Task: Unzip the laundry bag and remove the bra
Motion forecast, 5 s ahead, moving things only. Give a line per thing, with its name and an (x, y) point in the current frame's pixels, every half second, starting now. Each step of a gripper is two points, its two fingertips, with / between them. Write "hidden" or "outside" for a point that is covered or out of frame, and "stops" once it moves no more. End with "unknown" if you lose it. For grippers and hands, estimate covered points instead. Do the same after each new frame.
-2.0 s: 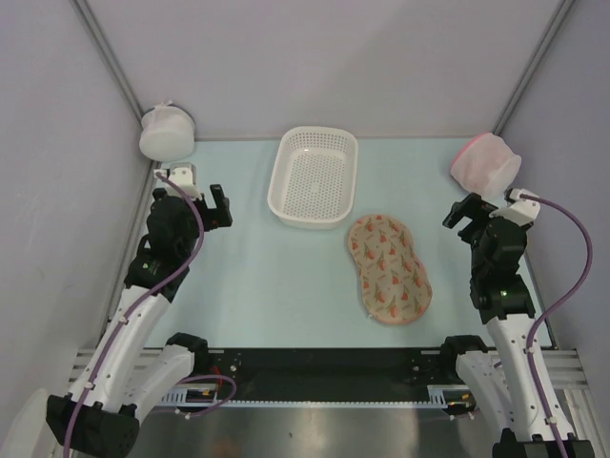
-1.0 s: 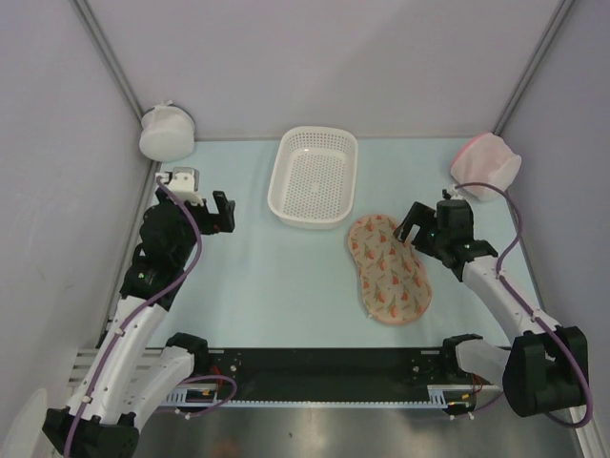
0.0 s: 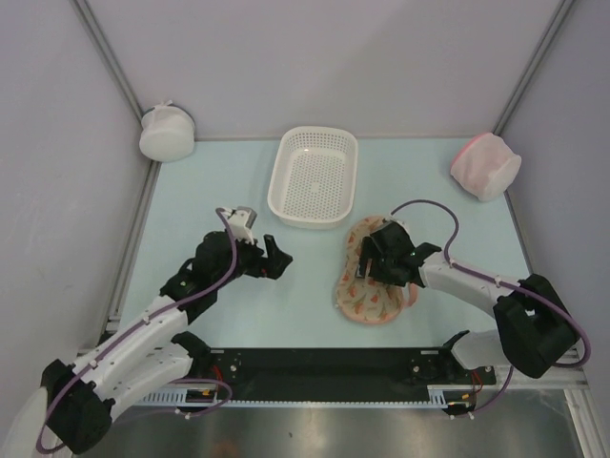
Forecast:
tulip-print mesh laundry bag: (376, 271) (372, 260) (372, 260) (372, 260) (374, 261) (376, 260) (378, 257) (379, 257) (379, 257) (381, 257) (387, 253)
robot's left gripper: (265, 251)/(291, 257) (306, 264)/(327, 272) (328, 276)/(346, 280) (337, 278)/(355, 282) (351, 284)/(351, 284) (363, 279)/(363, 279) (364, 276)/(364, 276) (365, 276)/(365, 276) (366, 276)/(366, 276) (367, 276)/(367, 276) (374, 267)/(374, 267)
robot's right gripper: (358, 273)/(383, 278) (356, 258)/(381, 257) (364, 247)/(394, 247) (350, 271)/(378, 272) (336, 303)/(365, 302) (340, 305)/(364, 307) (353, 296)/(368, 299) (362, 293)/(373, 295) (370, 294)/(370, 294) (371, 294)/(371, 294) (378, 298)/(378, 298)

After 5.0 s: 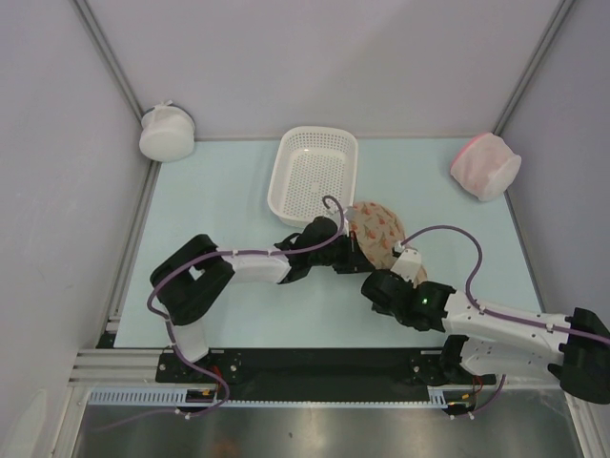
tulip-print mesh laundry bag: (387, 253) (386, 251) (383, 250) (377, 250) (373, 249) (372, 249) (370, 248) (366, 248) (364, 248) (358, 248) (355, 249)
robot's left gripper: (374, 268)/(374, 268) (368, 264)/(368, 264) (349, 266)/(367, 267) (328, 284)/(345, 285) (338, 282)/(339, 282) (339, 281)/(339, 281) (333, 275)/(333, 275) (327, 270)/(327, 270) (312, 262)/(332, 264) (302, 276)/(322, 278) (308, 278)/(313, 279)
robot's right gripper: (377, 298)/(377, 298) (385, 301)/(385, 301) (376, 303)/(376, 303) (344, 295)/(344, 295) (337, 293)/(337, 293) (337, 293)/(337, 293) (346, 294)/(346, 294) (352, 297)/(352, 297) (346, 297)/(346, 297) (325, 293)/(325, 293) (314, 290)/(314, 290)

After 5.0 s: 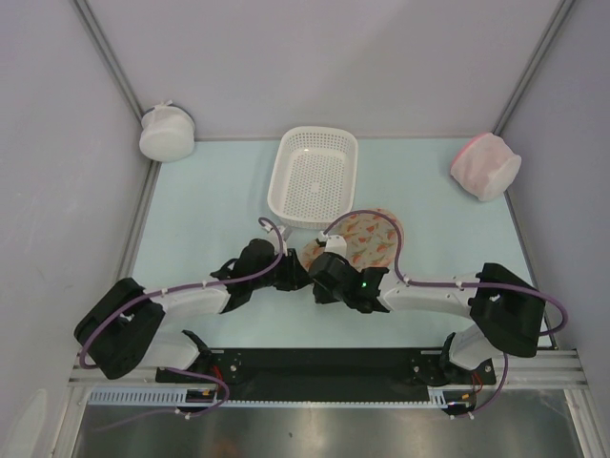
tulip-print mesh laundry bag: (355, 249) (354, 249) (354, 249) (352, 251) (351, 254) (344, 263) (343, 265) (343, 265) (343, 266) (342, 268) (347, 273)
robot's left gripper: (308, 278)/(313, 279) (311, 278)/(311, 278) (311, 278)/(311, 278) (310, 279)/(310, 279) (303, 276)/(306, 276) (284, 269)/(301, 269) (287, 280)/(297, 280) (298, 278)/(298, 278) (297, 279)/(297, 279) (295, 276)/(295, 276) (304, 264)/(304, 264)
robot's right gripper: (314, 290)/(314, 290) (314, 291)/(314, 291) (316, 291)/(316, 291) (334, 296)/(334, 296) (332, 298)/(332, 298) (303, 292)/(303, 292) (296, 291)/(296, 291) (298, 290)/(298, 290) (300, 292)/(300, 292) (316, 296)/(316, 296) (318, 295)/(318, 295)

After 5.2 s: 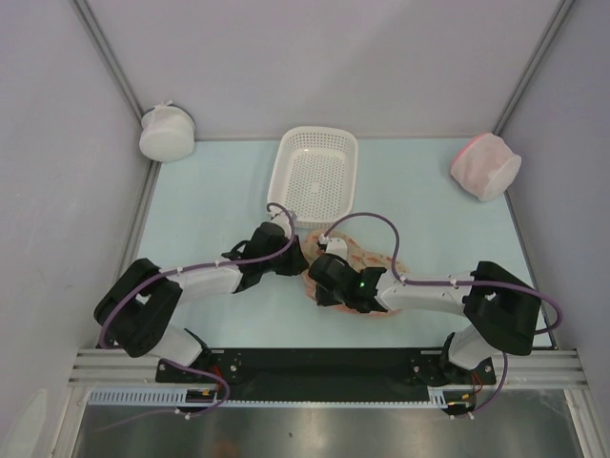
tulip-print mesh laundry bag: (350, 275) (347, 280) (345, 281) (345, 281) (344, 281) (342, 281) (340, 280) (339, 279) (338, 278) (336, 275) (334, 274)
robot's left gripper: (302, 263)/(308, 264) (288, 276)/(304, 276) (300, 278)/(301, 278) (301, 277)/(301, 277) (300, 274)/(300, 274) (298, 272)/(298, 272) (297, 272)/(297, 272) (295, 271)/(295, 271) (294, 270)/(294, 270) (291, 269)/(291, 269) (289, 267)/(289, 267)
robot's right gripper: (317, 294)/(317, 294) (308, 293)/(308, 293) (303, 292)/(303, 292) (304, 292)/(304, 292) (309, 294)/(309, 294) (319, 298)/(319, 298) (321, 300)/(321, 300) (322, 303)/(322, 303) (325, 304)/(325, 304) (329, 305)/(329, 305) (335, 308)/(335, 308)

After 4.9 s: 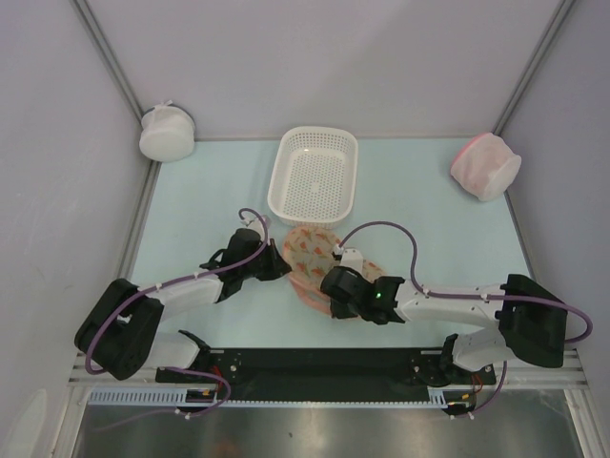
tulip-print mesh laundry bag: (335, 274) (332, 273) (330, 271) (329, 271) (324, 270) (309, 263) (303, 263) (299, 263) stops
robot's left gripper: (289, 267)/(289, 267) (287, 267)/(287, 267) (285, 266)/(285, 266) (282, 265)/(283, 265) (267, 271)/(287, 268) (275, 284)/(293, 281) (275, 294)/(287, 290) (271, 302)/(281, 298) (272, 299)/(282, 295) (278, 290)/(284, 287) (282, 288)/(282, 288)
robot's right gripper: (332, 307)/(332, 307) (338, 309)/(338, 309) (347, 315)/(347, 315) (351, 317)/(351, 317) (343, 317)/(343, 317) (307, 308)/(307, 308) (289, 305)/(289, 305) stops

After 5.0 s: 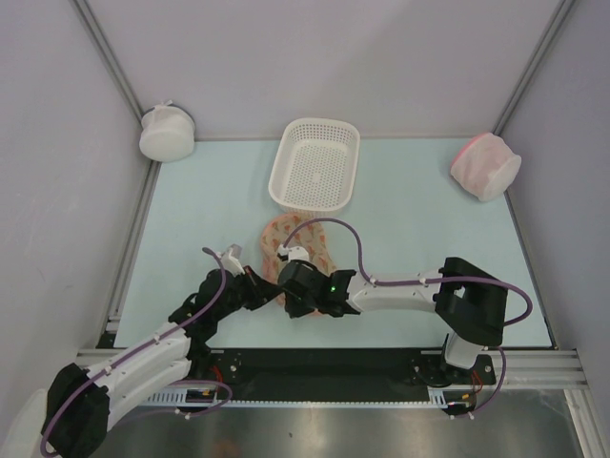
robot's left gripper: (282, 288)/(282, 288) (282, 290)/(282, 290) (280, 292)/(280, 292) (266, 297)/(280, 291) (270, 300)/(273, 298) (271, 300)/(271, 300) stops
robot's right gripper: (287, 308)/(287, 308) (300, 311)/(300, 311) (319, 318)/(319, 318) (305, 320)/(305, 320) (286, 319)/(286, 319) (287, 319)/(287, 319) (304, 324)/(304, 324) (309, 324)/(309, 324) (303, 326)/(303, 326) (311, 325)/(311, 325) (325, 317)/(325, 317)

